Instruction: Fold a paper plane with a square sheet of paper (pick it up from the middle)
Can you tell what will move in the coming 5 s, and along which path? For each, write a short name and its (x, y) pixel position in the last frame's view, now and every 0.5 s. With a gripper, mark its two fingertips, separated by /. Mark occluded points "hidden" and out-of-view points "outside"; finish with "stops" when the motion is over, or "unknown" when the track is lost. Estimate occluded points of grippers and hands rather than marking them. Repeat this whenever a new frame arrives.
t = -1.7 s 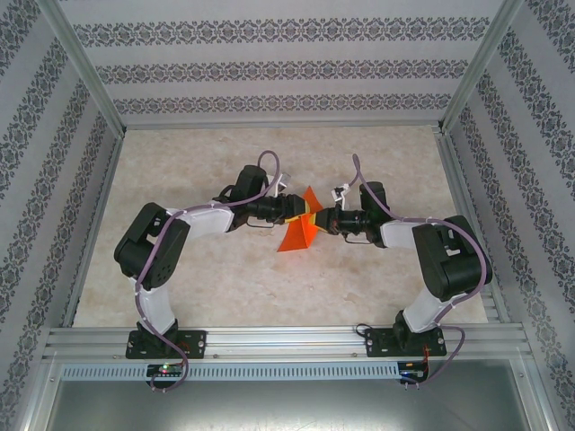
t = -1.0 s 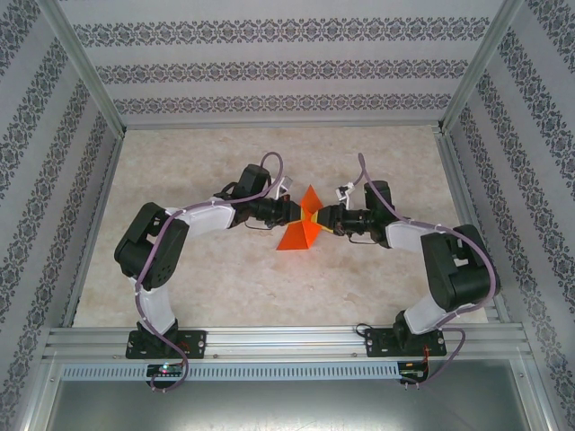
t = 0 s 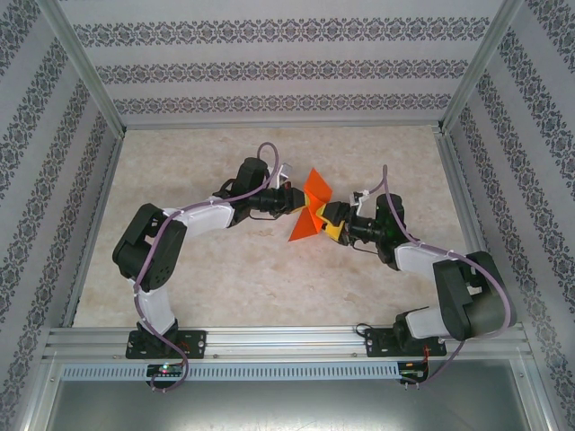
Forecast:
orange paper sheet: (311, 207) (311, 206) (312, 205) (322, 206) (345, 208) (339, 216) (316, 229) (297, 239) (296, 237) stops
robot's left gripper: (309, 203)/(310, 203) (309, 203)/(310, 202) (307, 206)/(309, 205) (304, 206)/(310, 203) (283, 202)/(294, 197) (248, 206)/(260, 199) (232, 212)/(244, 204) (238, 219)/(249, 211) (276, 225)/(284, 222) (282, 232)/(289, 231) (280, 237)/(287, 236)
robot's right gripper: (317, 213)/(321, 226) (315, 209)/(317, 219) (317, 212)/(318, 217) (319, 221)/(319, 222) (339, 220)/(339, 220) (339, 230)/(340, 230) (295, 250)/(301, 245) (285, 255)/(297, 250) (314, 243)/(328, 244) (313, 245)/(325, 247) (310, 243)/(317, 245)

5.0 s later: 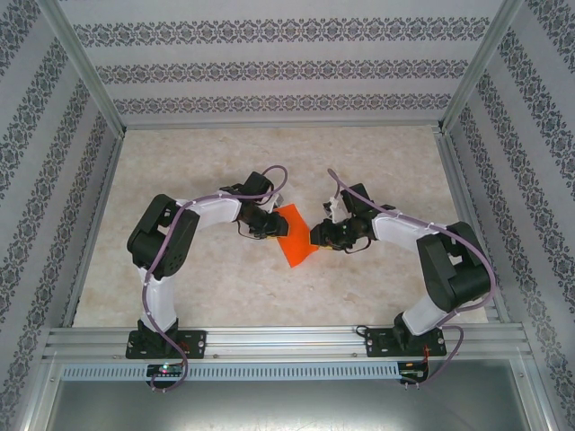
robot's right gripper: (310, 242)/(317, 244) (309, 241)/(311, 242) (311, 248)/(316, 250) (313, 249)/(313, 249) (301, 240)/(301, 240) (296, 239)/(296, 239) (293, 238)/(293, 238) (295, 240)/(295, 240) (293, 240)/(293, 240) stops

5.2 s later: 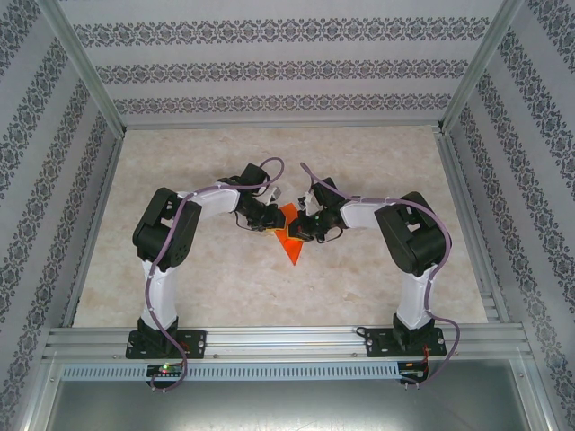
orange paper sheet: (290, 232) (290, 231) (290, 231) (291, 230) (291, 230) (291, 230) (292, 228) (294, 226) (296, 225) stops
robot's right gripper: (288, 237)/(288, 237) (288, 237)/(288, 237) (288, 236)/(289, 237) (285, 233)/(291, 236) (289, 235)/(290, 236) (290, 236)/(290, 236) (290, 235)/(290, 235) (293, 233)/(294, 233) (299, 231)/(300, 231) (305, 228)/(305, 228) (312, 223)/(312, 223)

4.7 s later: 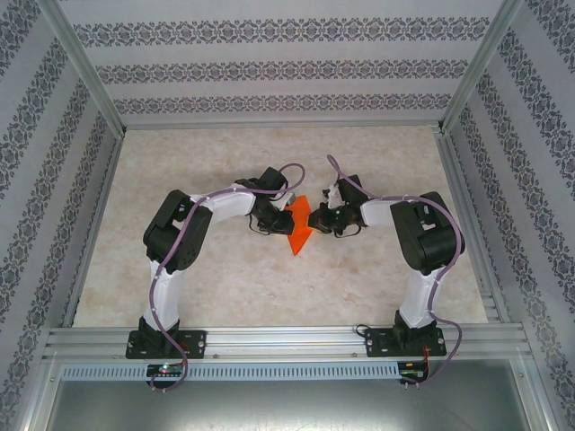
robot's right gripper: (308, 225)/(308, 225) (317, 221)/(317, 221) (304, 230)/(304, 230) (301, 242)/(301, 242) stops

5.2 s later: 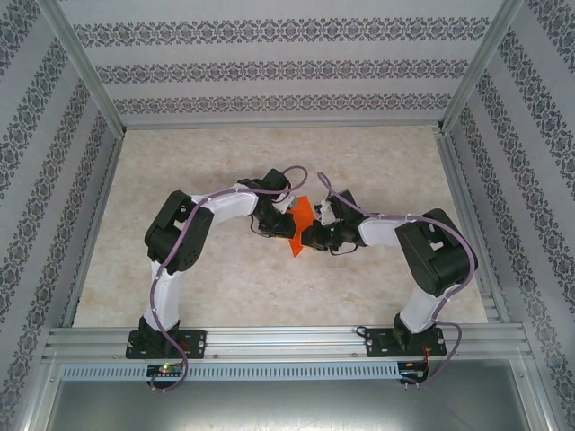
robot's right gripper: (300, 243)/(302, 243) (295, 249)/(296, 250) (295, 251)/(296, 251) (295, 254)/(295, 254) (294, 256)/(295, 256) (298, 264)/(298, 264) (298, 243)/(298, 243) (302, 245)/(302, 245) (302, 229)/(302, 229) (313, 225)/(313, 225) (320, 220)/(320, 220)

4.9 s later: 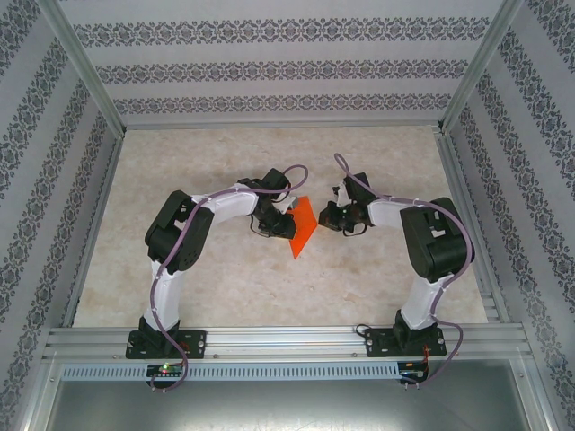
robot's left gripper: (287, 238)/(291, 238) (286, 236)/(292, 237) (284, 231)/(292, 232) (290, 233)/(296, 235) (290, 247)/(295, 248) (289, 253)/(293, 254) (295, 239)/(300, 240) (293, 230)/(298, 231) (289, 231)/(293, 231) stops
robot's right gripper: (320, 222)/(320, 222) (309, 221)/(310, 221) (308, 226)/(308, 226) (307, 226)/(308, 226) (307, 226)/(308, 226) (309, 227)/(309, 227) (309, 227)/(310, 227) (311, 220)/(317, 223) (311, 227)/(318, 230) (308, 223)/(314, 226) (306, 226)/(309, 227)

